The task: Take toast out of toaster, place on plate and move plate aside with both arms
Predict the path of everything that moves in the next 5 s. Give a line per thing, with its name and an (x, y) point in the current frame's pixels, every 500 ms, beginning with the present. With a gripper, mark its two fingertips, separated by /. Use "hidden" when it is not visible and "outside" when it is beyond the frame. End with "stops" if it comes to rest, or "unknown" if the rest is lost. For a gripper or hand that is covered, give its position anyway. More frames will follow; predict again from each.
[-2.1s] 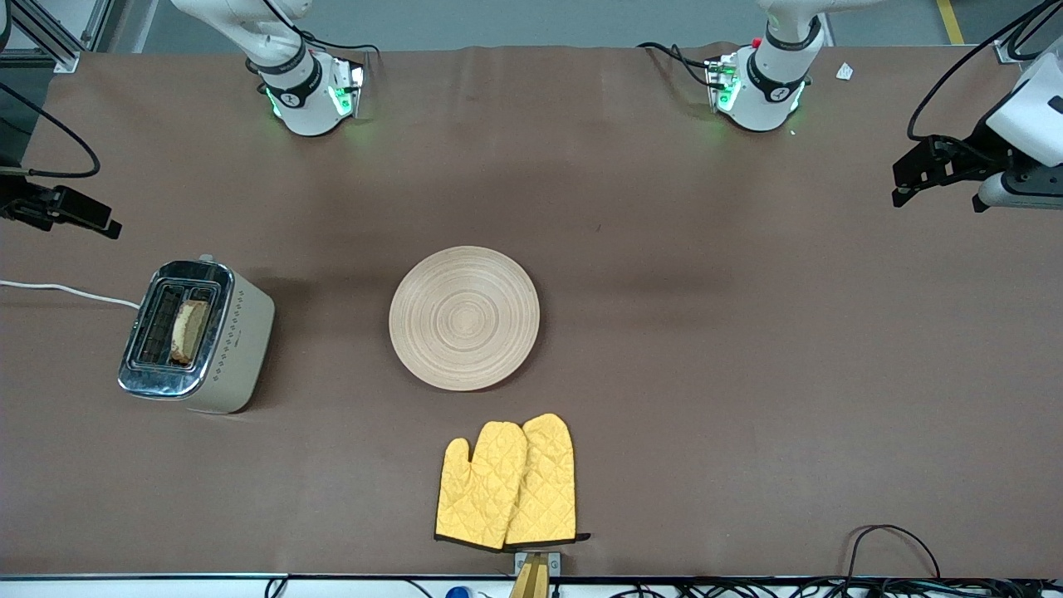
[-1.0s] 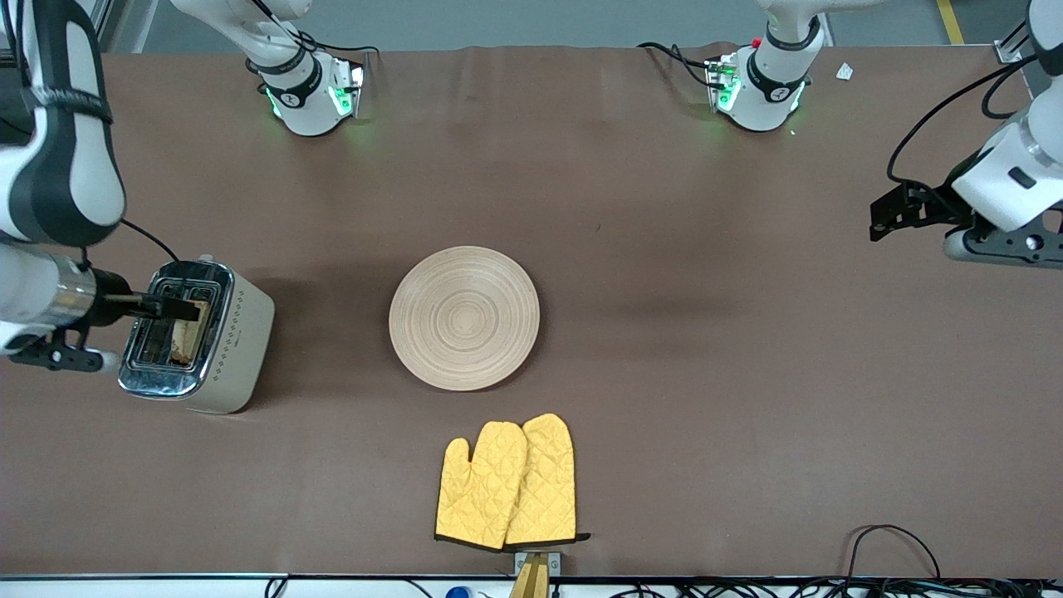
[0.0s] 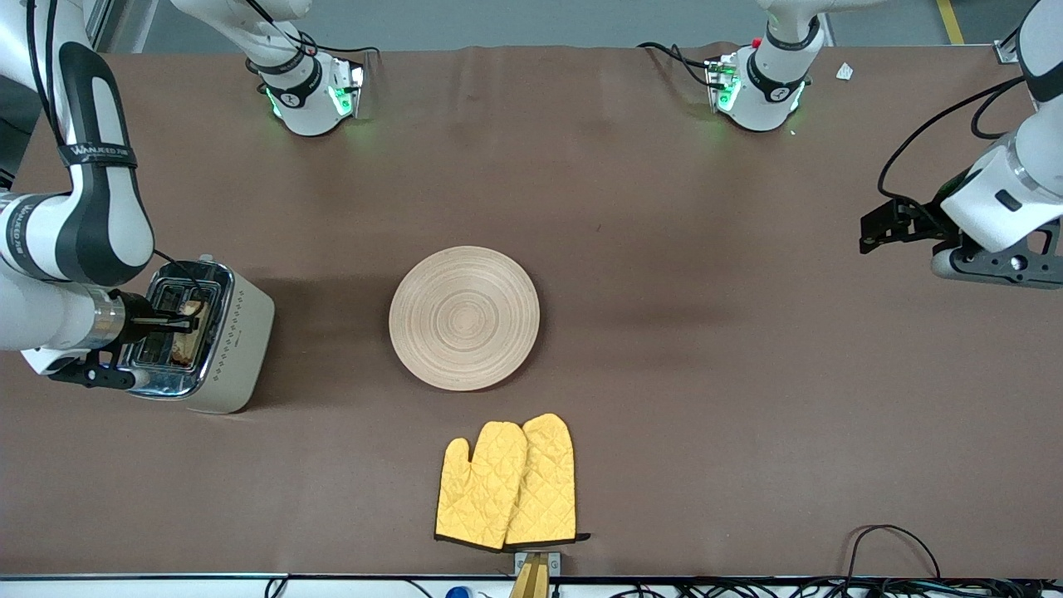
slice of toast: (189, 332) (260, 328) (330, 324) (389, 323) (410, 332) (432, 341) (442, 346) stops
robot's left gripper: (863, 248)/(929, 256) (838, 251)/(902, 261) (828, 249)/(892, 263) (807, 250)/(862, 274) (794, 261)/(834, 292) (746, 283)/(774, 315) (680, 291)/(704, 322) (621, 306)/(639, 327) (578, 309)/(591, 326) (558, 312)/(571, 323) (548, 316)/(560, 325)
robot's right gripper: (182, 321)/(193, 322) (156, 322)/(162, 322) (241, 291)/(246, 291) (387, 309)/(390, 310) (466, 304)/(469, 305) (449, 321)/(451, 321) (399, 333)/(414, 332) (374, 325)/(409, 321) (254, 311)/(298, 307) (126, 242)/(186, 239) (48, 211)/(119, 211)

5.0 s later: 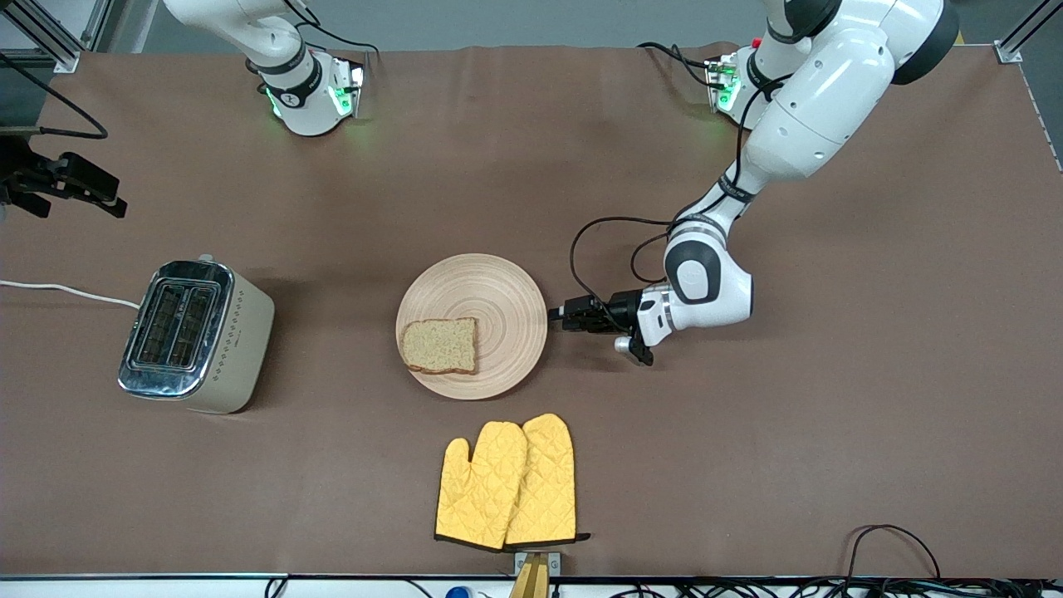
slice of toast: (440, 346) (440, 346) (440, 346) (441, 351) (443, 365) (488, 400) (594, 412) (691, 393) (744, 383) stops
round wooden plate: (472, 326) (472, 326) (472, 326) (473, 331) (475, 347) (520, 379) (625, 391) (720, 371) (770, 362) stops
robot's left gripper: (548, 316)/(561, 325) (538, 317)/(549, 326) (533, 323)/(540, 328) (535, 327)/(538, 328) (542, 344)/(544, 345) (587, 369)/(589, 370) (700, 384)/(701, 385) (802, 361)/(802, 362) (838, 354)/(837, 354) (832, 353)/(832, 354) (827, 351)/(827, 352)

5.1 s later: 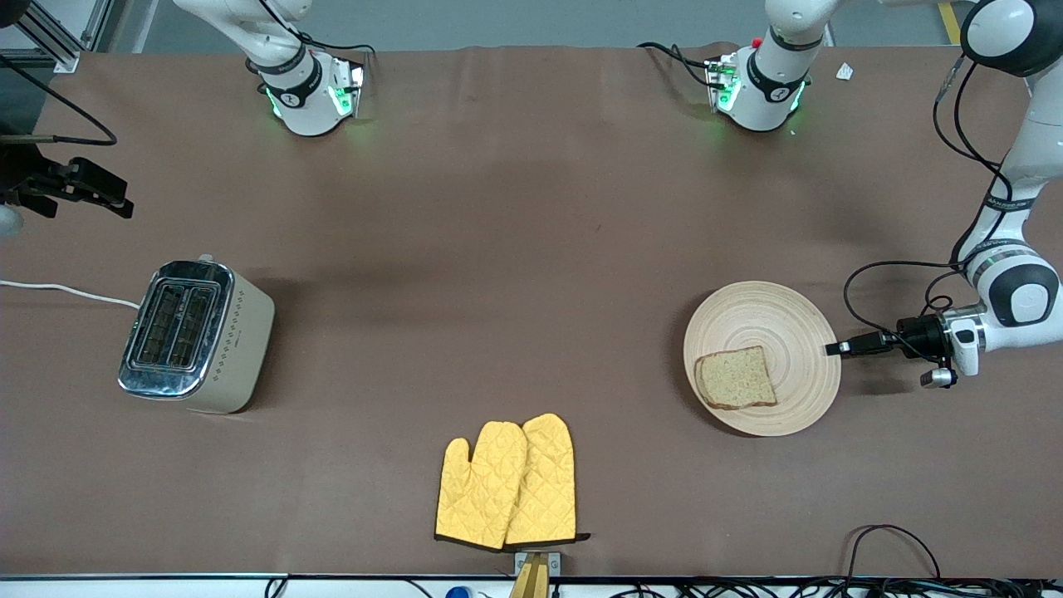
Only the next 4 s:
robot's left gripper: (827, 352)/(827, 353) (836, 359)/(836, 359) (849, 363)/(849, 367) (923, 355)/(938, 364) (964, 303)/(1002, 310) (920, 267)/(985, 267) (949, 244)/(1026, 239) (915, 197)/(993, 195) (890, 179)/(962, 178)

